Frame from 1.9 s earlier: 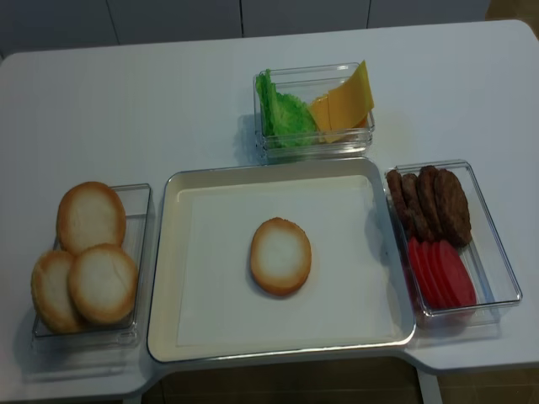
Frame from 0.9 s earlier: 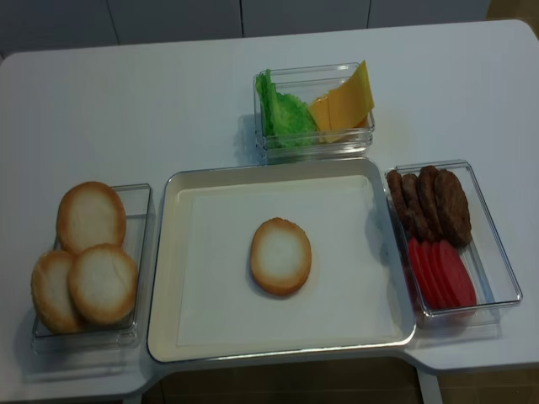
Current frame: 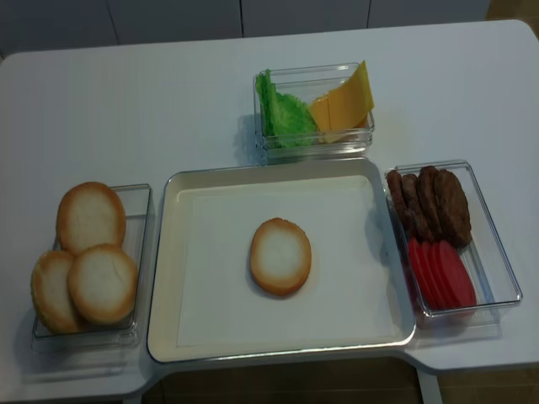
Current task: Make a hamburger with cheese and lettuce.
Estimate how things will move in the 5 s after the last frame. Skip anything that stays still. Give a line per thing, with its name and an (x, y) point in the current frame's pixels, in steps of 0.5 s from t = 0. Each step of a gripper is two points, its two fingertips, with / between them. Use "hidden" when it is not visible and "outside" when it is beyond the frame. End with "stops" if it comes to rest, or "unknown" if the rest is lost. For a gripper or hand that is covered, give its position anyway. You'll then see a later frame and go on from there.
green lettuce leaf: (271, 106) (271, 106) (271, 106) (271, 106) (271, 106) (271, 106) (271, 106) (271, 106) (271, 106) (275, 102) (278, 97)
black robot gripper: outside outside (495, 147)/(510, 149) (431, 96)/(442, 98) (328, 29)/(335, 34) (277, 54)/(282, 62) (267, 68)/(271, 76) (262, 68)/(267, 77) (262, 79)/(267, 87) (267, 78)/(271, 85) (272, 75)/(276, 81)

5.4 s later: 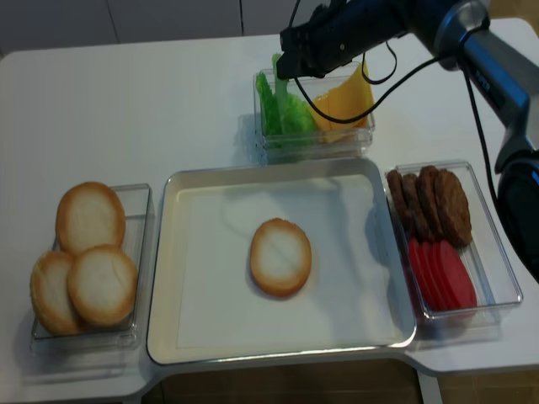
green lettuce leaf: (281, 93) (290, 75) (313, 54) (341, 122) (325, 181) (314, 204) (307, 221) (303, 232) (293, 236) (285, 246) (278, 253)
black robot gripper: (276, 73)/(280, 78) (289, 48)/(294, 54) (311, 26)/(316, 31) (341, 91)/(347, 95) (323, 158)/(330, 160) (313, 180)/(320, 182) (304, 195)/(311, 196) (287, 207)/(293, 208) (274, 213)/(281, 215) (266, 217)/(291, 214) (274, 215)/(313, 208)

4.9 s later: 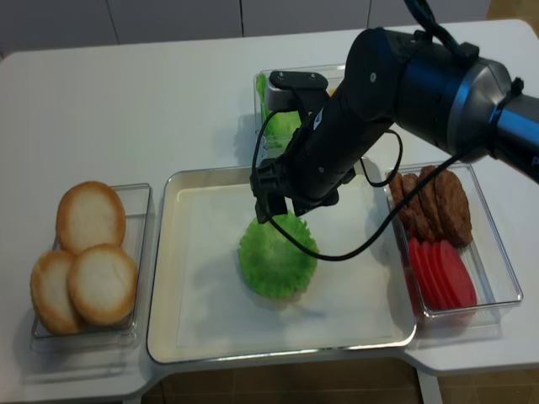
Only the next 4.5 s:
black robot gripper: (260, 221)/(299, 214) (321, 198)/(360, 190) (435, 170)/(485, 160) outside outside outside outside outside outside outside

